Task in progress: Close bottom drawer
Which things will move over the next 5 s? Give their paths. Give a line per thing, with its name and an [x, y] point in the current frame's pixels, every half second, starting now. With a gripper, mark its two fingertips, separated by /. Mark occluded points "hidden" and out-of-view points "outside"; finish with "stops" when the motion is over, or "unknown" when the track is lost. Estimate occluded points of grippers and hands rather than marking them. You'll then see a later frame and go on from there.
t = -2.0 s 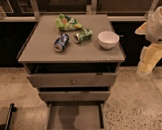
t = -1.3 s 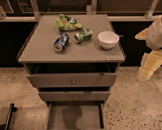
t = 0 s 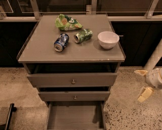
gray wooden drawer: [75, 119] [75, 114] stops
robot gripper: [134, 72]/[139, 101] [133, 74]/[138, 103] [131, 80]/[134, 109] [127, 91]/[128, 118] [124, 98]/[123, 123] [122, 103]/[120, 126] [120, 108]/[116, 128] [117, 114]/[116, 121] [116, 116]/[116, 118] stops

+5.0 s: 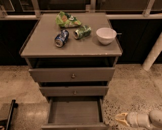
robot gripper: [115, 117]/[115, 119] [113, 117]/[114, 120] [113, 118]/[113, 121] [112, 119]/[112, 122] [110, 120]/[111, 123] [108, 121]/[108, 124] [106, 123]/[107, 126] [105, 124]/[106, 127] stops

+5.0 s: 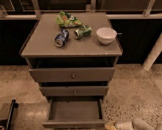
gray wooden drawer: [76, 112] [75, 111] [75, 109] [76, 108] [76, 107] [76, 105] [76, 105] [76, 103] [76, 102] [76, 100] [76, 99]
robot gripper: [104, 124]/[105, 127] [104, 123]/[105, 125] [104, 121]/[105, 124] [104, 120]/[105, 122] [104, 119]/[105, 121] [104, 116]/[104, 119] [102, 116]/[103, 119] [99, 113]/[100, 116] [99, 113]/[99, 115] [98, 107]/[99, 110] [98, 103]/[99, 106]

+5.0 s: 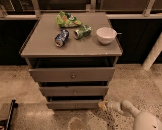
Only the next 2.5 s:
robot gripper: [98, 103]/[99, 106] [98, 102]/[99, 104] [99, 101]/[99, 103] [99, 100]/[99, 103] [100, 104]/[100, 106] [101, 110]/[102, 113]

